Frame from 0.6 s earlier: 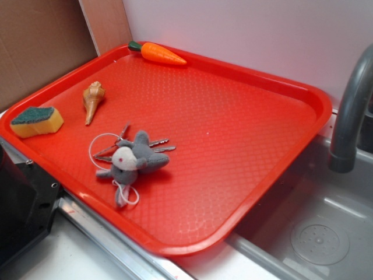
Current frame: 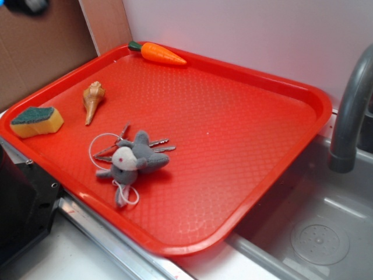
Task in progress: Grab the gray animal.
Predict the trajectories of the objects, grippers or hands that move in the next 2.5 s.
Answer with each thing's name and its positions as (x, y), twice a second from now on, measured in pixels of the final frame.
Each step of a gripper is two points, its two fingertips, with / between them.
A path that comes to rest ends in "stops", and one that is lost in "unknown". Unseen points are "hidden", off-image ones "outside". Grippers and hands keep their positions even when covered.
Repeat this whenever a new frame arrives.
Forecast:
gray plush animal: (133, 163) (131, 163) (122, 160) (113, 157) (88, 80) (66, 5)
robot's right gripper: (8, 11)/(43, 19) (95, 114)/(133, 125) (124, 159)/(158, 176) (120, 163)/(144, 175) (92, 71)/(113, 76) outside

